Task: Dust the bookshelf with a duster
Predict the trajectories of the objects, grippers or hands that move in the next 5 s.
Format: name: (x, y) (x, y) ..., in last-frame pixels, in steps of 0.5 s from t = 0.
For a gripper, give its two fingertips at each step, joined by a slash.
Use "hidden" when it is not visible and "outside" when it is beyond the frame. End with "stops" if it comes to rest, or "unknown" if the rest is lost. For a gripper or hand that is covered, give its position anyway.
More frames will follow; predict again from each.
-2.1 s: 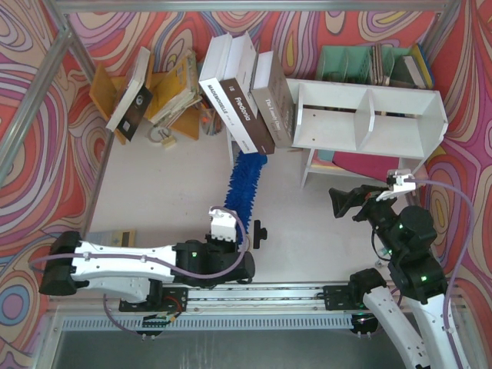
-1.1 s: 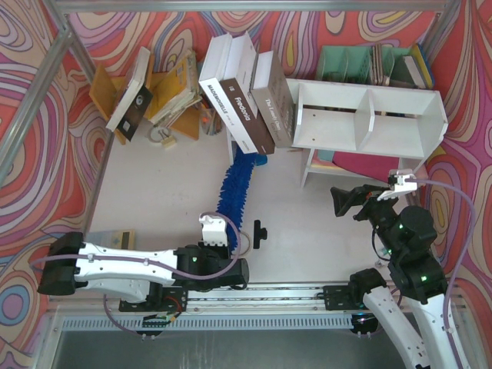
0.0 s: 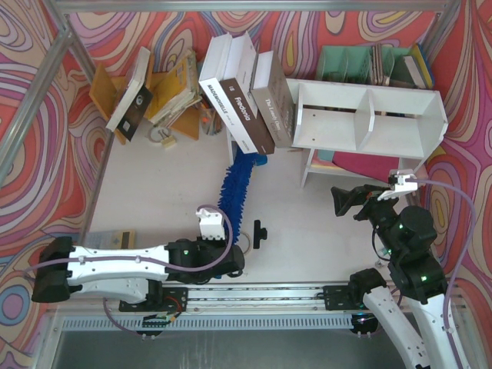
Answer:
blue fluffy duster: (233, 194) (235, 189) (235, 186) (237, 188) (236, 188) (235, 185) (260, 182) (280, 181) (288, 184) stops
robot's left gripper: (222, 251)/(230, 251) (225, 246)/(233, 246) (225, 246)/(233, 247) (225, 244)/(233, 244) (224, 248)/(232, 248) (224, 241)/(231, 242) (234, 230)/(242, 231) (268, 234)/(276, 236) (272, 242)/(279, 244) (273, 252)/(280, 254) (269, 239)/(276, 241)

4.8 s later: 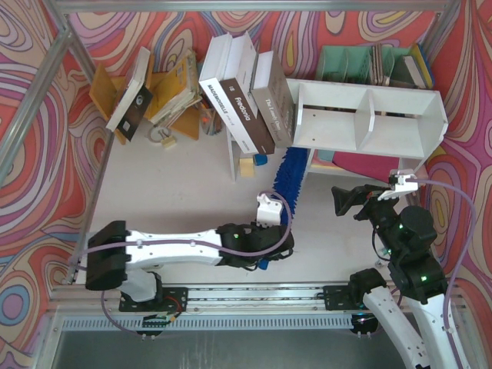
blue fluffy duster: (286, 186) (284, 187) (284, 192) (268, 188) (242, 184) (238, 182) (265, 181) (283, 180) (255, 184) (228, 187) (235, 190)
robot's left gripper: (271, 245)/(278, 247) (267, 246)/(275, 248) (266, 257)/(273, 259) (260, 236)/(267, 238) (236, 235)/(244, 236) (220, 234)/(227, 234) (262, 234)/(269, 235) (267, 237)/(274, 239) (223, 234)/(230, 235) (211, 238)/(218, 238) (221, 251)/(228, 252)

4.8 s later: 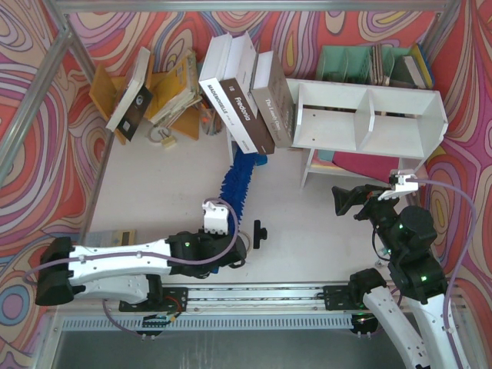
blue fluffy duster: (234, 191) (236, 190) (235, 180) (242, 181) (271, 183) (284, 187) (281, 184) (272, 181) (247, 186) (231, 190) (239, 192)
robot's left gripper: (219, 246)/(227, 247) (223, 249)/(230, 250) (225, 234)/(232, 234) (228, 238)/(236, 239) (250, 234)/(258, 235) (268, 243)/(275, 245) (267, 249)/(274, 251) (254, 231)/(261, 233) (211, 233)/(219, 234) (217, 248)/(225, 249) (223, 245)/(230, 246)

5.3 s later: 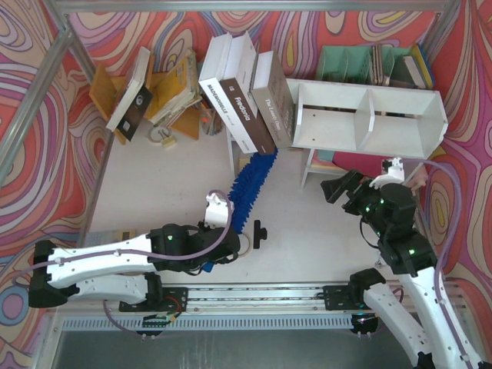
blue fluffy duster: (245, 193) (258, 200) (264, 200) (266, 200) (262, 203) (251, 217) (245, 224) (245, 223) (245, 221) (239, 232) (256, 235)
robot's left gripper: (219, 245)/(227, 248) (225, 250)/(232, 254) (230, 253)/(237, 257) (233, 254)/(241, 259) (223, 247)/(244, 260) (190, 225)/(220, 235) (207, 226)/(237, 240) (223, 239)/(246, 251) (228, 245)/(228, 245) (222, 253)/(222, 253) (231, 254)/(232, 254)
robot's right gripper: (323, 183)/(345, 190) (298, 183)/(316, 194) (272, 179)/(291, 189) (264, 178)/(276, 186) (263, 178)/(266, 181) (251, 189)/(254, 192) (247, 203)/(249, 207) (243, 203)/(246, 206) (243, 199)/(252, 210) (252, 193)/(266, 210) (272, 209)/(281, 222)

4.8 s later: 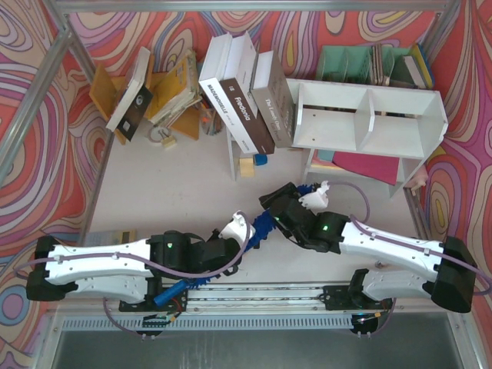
blue fluffy duster: (247, 236) (265, 234) (288, 239) (297, 227) (301, 218) (297, 218) stops
robot's left gripper: (225, 256)/(226, 256) (238, 249)/(240, 251) (229, 221)/(252, 242) (222, 217)/(249, 235) (222, 221)/(248, 238) (218, 220)/(246, 235) (207, 215)/(237, 225) (178, 202)/(210, 202) (146, 200)/(176, 193) (132, 208)/(158, 201) (144, 188)/(170, 185)
robot's right gripper: (262, 200)/(275, 217) (282, 212)/(286, 219) (310, 220)/(312, 225) (329, 215)/(330, 220) (327, 204)/(327, 209) (328, 201)/(328, 220) (331, 195)/(335, 220) (328, 185)/(348, 201) (324, 196)/(350, 201) (323, 194)/(349, 198) (323, 192)/(349, 195)

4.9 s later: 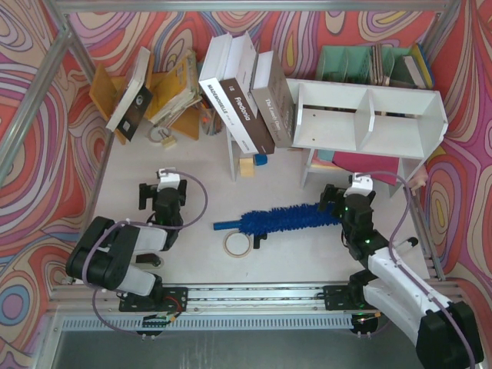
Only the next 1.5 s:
robot's right gripper: (323, 193)/(349, 197) (321, 186)/(347, 187) (319, 183)/(345, 181) (316, 182)/(340, 179)

